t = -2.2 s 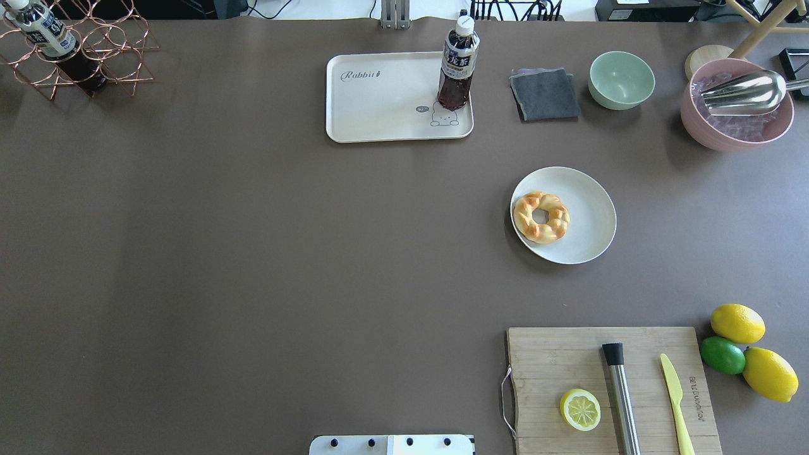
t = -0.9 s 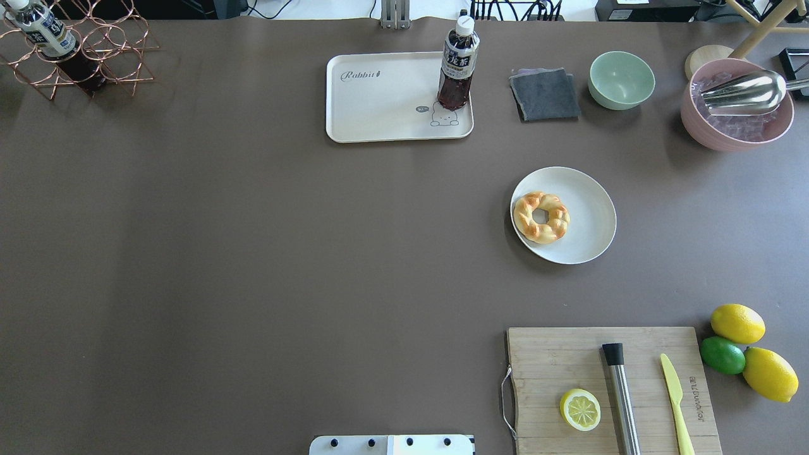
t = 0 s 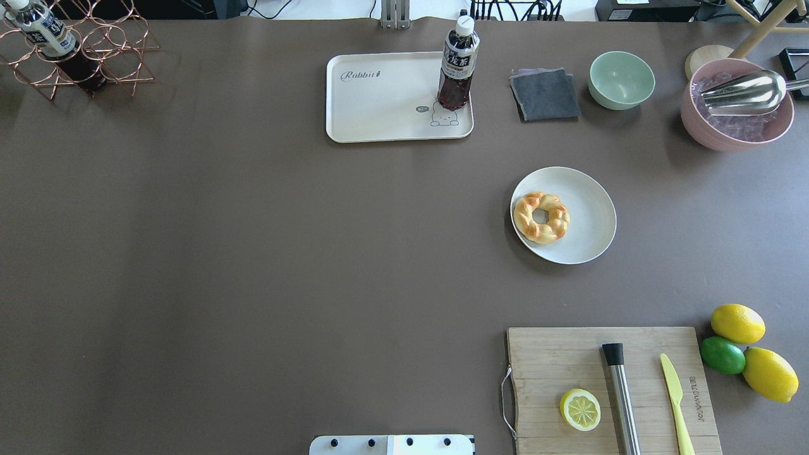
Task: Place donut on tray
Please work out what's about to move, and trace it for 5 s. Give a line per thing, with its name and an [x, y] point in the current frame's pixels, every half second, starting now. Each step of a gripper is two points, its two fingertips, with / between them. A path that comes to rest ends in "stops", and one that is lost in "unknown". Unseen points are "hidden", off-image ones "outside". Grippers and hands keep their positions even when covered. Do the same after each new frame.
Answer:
round white plate: [564, 215] [564, 215] [564, 215] [564, 215] [564, 215] [564, 215] [559, 215] [525, 211] [421, 193] [320, 176] [259, 185]
golden twisted donut: [541, 217] [541, 217] [541, 217] [541, 217] [541, 217] [541, 217] [537, 218] [505, 215] [403, 193] [307, 173] hidden
robot's right gripper: outside outside [690, 184]/[734, 181] [615, 202]/[657, 205] [597, 215]/[631, 221] [594, 225]/[616, 229] [599, 224]/[600, 225] [565, 209]/[567, 209] [477, 187]/[479, 188] [363, 201]/[365, 202] [268, 221]/[270, 222]

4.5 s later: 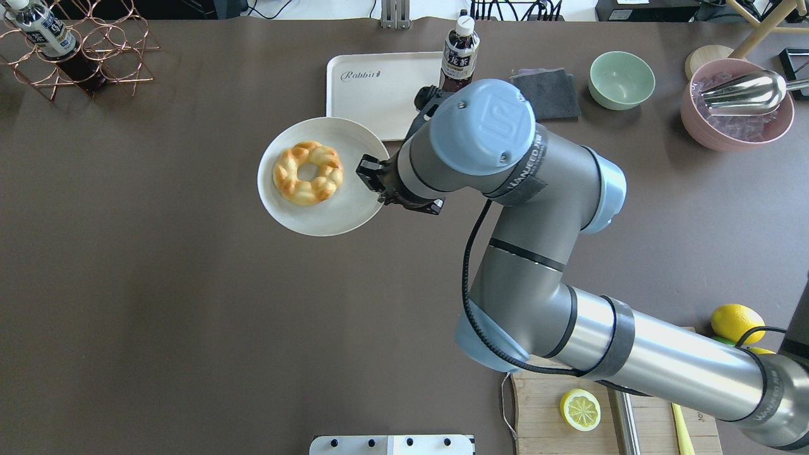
round white plate: [324, 176] [263, 184] [202, 193] [191, 190] [191, 183] [191, 179] [191, 177] [203, 163] [231, 134] [261, 105] [308, 79]
golden twisted donut: [307, 173] hidden hidden [177, 185] [176, 180] [176, 175] [176, 174] hidden hidden [246, 106] [293, 82]
robot's left gripper: outside outside outside/[35, 135] [52, 166]/[94, 150] [95, 184]/[125, 175] [114, 190]/[132, 186] [125, 188]/[126, 188] [126, 188]/[127, 188] [149, 172]/[151, 171] [213, 129]/[214, 128] [277, 105]/[278, 104]
robot's right gripper: [370, 199]/[372, 200] [273, 220]/[275, 221] [240, 230]/[242, 231] [239, 226]/[241, 227] [240, 220]/[242, 222] [238, 217]/[240, 219] [239, 216]/[241, 217] [232, 204]/[255, 217] [256, 176]/[315, 204] [388, 141]/[443, 158] [512, 124]/[565, 129]

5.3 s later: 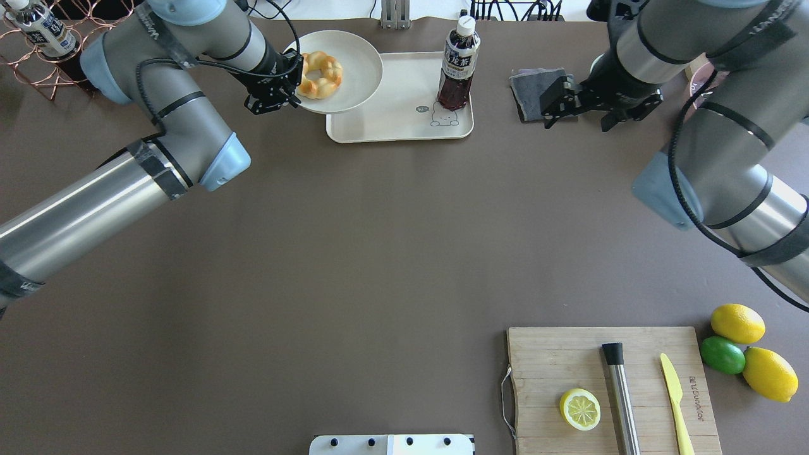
round white plate: [331, 72] [341, 71] [383, 77] [387, 86] stops
golden twisted donut: [317, 75] [327, 73] [370, 81] [374, 89] stops
robot's left gripper: [306, 102]/[307, 101] [344, 104]/[344, 103] [345, 109]/[358, 99] [265, 133]/[302, 108] [75, 144]/[127, 136] outside outside outside outside stops
robot's right gripper: [577, 124]/[629, 125] [673, 131]/[723, 125] [722, 137]/[770, 127] [780, 132]/outside outside outside outside stops

